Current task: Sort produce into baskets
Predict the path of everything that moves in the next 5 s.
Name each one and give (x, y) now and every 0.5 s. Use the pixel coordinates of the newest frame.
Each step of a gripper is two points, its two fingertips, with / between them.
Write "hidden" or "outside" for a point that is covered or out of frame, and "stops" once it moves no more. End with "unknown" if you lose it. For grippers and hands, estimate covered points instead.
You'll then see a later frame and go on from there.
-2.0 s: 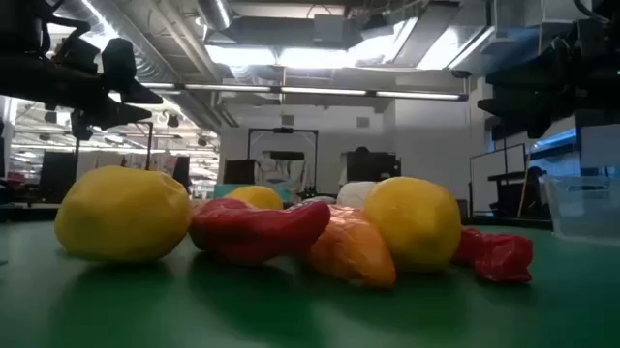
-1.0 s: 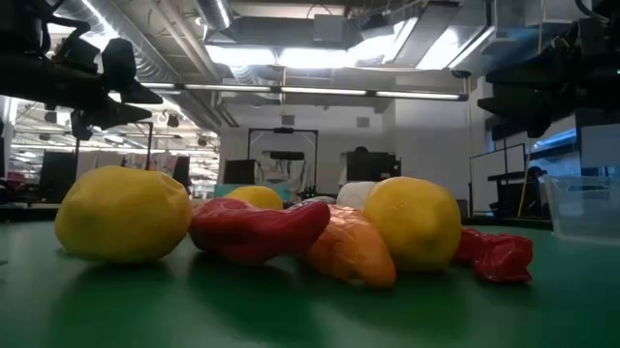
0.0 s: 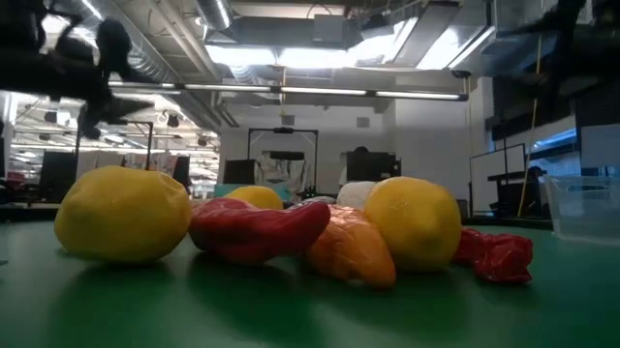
robot's left gripper: (159, 95)/(164, 77) outside (178, 30)/(183, 10) (177, 42)/(181, 24) (171, 50)/(175, 33) (171, 54)/(175, 37) (171, 54)/(175, 37) (168, 57)/(173, 40) stops
robot's right gripper: (504, 17)/(497, 54) outside (413, 25)/(423, 48) (398, 131)/(403, 144) (394, 180)/(409, 190) (401, 232)/(416, 230) (409, 220)/(416, 221) (501, 110)/(509, 125) outside outside outside

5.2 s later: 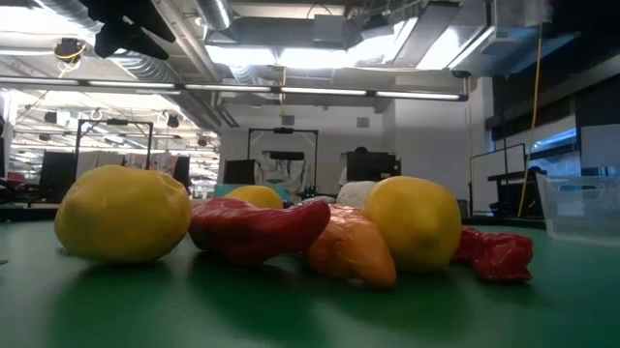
yellow lemon: (411, 224) (411, 224) (411, 224) (423, 223) (465, 228) (485, 229) (484, 229) (486, 229) (497, 200) (514, 151) (531, 102)
yellow lemon: (123, 215) (123, 215) (123, 215) (121, 214) (105, 214) (96, 215) stops
long red pepper: (257, 231) (257, 231) (257, 231) (254, 231) (208, 235) (175, 237) stops
long orange pepper: (348, 246) (348, 246) (348, 246) (339, 243) (310, 242) (287, 241) stops
wrinkled red pepper: (489, 254) (489, 254) (489, 254) (499, 255) (532, 258) (550, 259) (550, 259) (553, 259) (568, 261) (591, 263) (614, 266)
robot's left gripper: (168, 59)/(174, 43) (158, 68)/(164, 54) (153, 72)/(159, 60) stops
robot's right gripper: outside/(531, 32) (397, 74)/(435, 140) (370, 145)/(430, 183) (366, 188)/(440, 219) (377, 232)/(451, 258) (363, 194)/(425, 222) (419, 134)/(487, 170) (418, 180)/(492, 209) (444, 259)/(523, 277) (441, 250)/(492, 262) (468, 129)/(509, 147)

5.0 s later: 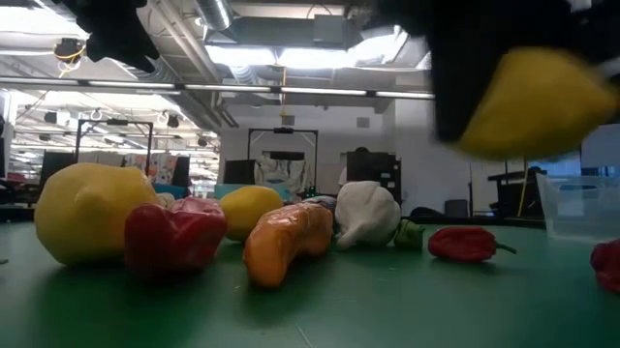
robot's right gripper: (468, 129)/(509, 147) outside outside outside outside outside outside (225, 9)/(237, 46) (217, 122)/(216, 129) (260, 173)/(243, 168) (262, 215)/(245, 203)

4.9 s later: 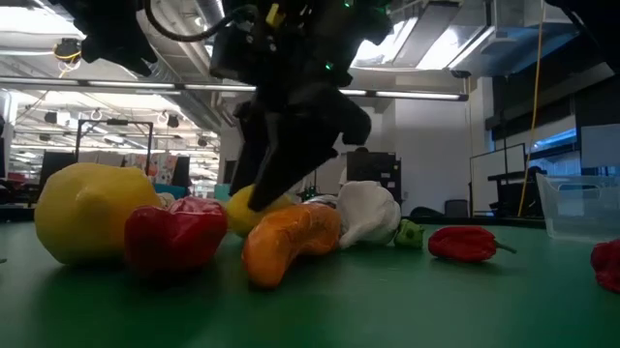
yellow lemon: (260, 212) (276, 215) (283, 157) (293, 93) hidden hidden hidden hidden hidden hidden hidden
long orange pepper: (290, 242) (314, 244) stops
white garlic bulb: (368, 215) (400, 216) stops
robot's right gripper: (253, 205)/(237, 194) (273, 236)/(259, 225) (258, 170)/(255, 171) (335, 42)/(325, 65) outside outside outside stops

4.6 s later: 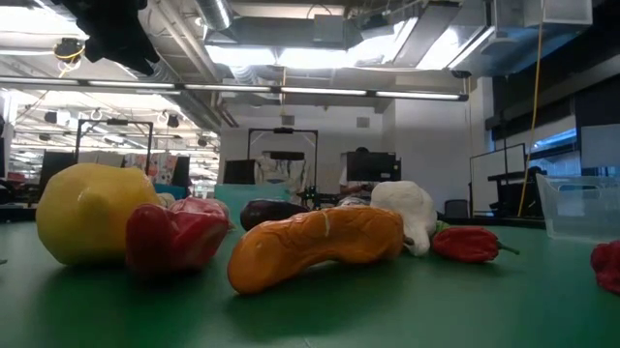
yellow lemon: (98, 215) (98, 215) (98, 215) (98, 215) (98, 215) (99, 214) (111, 213) (145, 212) hidden hidden hidden
long red pepper: (176, 237) (176, 237) (176, 237) (176, 237) (176, 237) (177, 235) (180, 229) (197, 236) stops
robot's left gripper: (153, 75)/(158, 64) (155, 73)/(160, 62) (155, 73)/(159, 62) (152, 75)/(156, 64) (141, 83)/(144, 74) (141, 83)/(144, 73) (142, 82)/(144, 73) (142, 82)/(144, 73) (142, 82)/(144, 73) (141, 82)/(145, 73) (146, 80)/(150, 70)
robot's right gripper: outside outside outside outside/(275, 23) (62, 3)/(147, 74) (59, 55)/(164, 104) (61, 217)/(179, 227) (79, 225)/(171, 233) (57, 150)/(146, 178) outside/(394, 4) outside

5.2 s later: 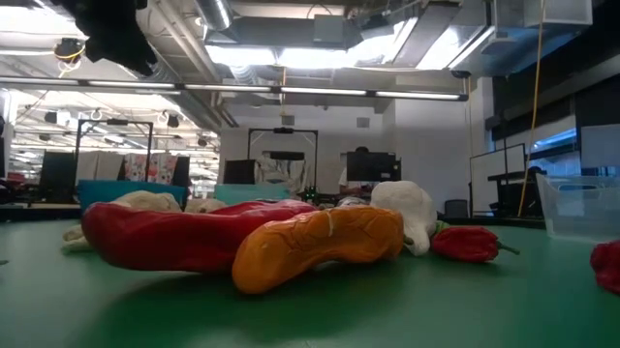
robot's right gripper: outside outside outside outside outside outside outside outside/(417, 2) (370, 95)/(389, 124) (394, 201)/(404, 202) (411, 229)/(415, 222)

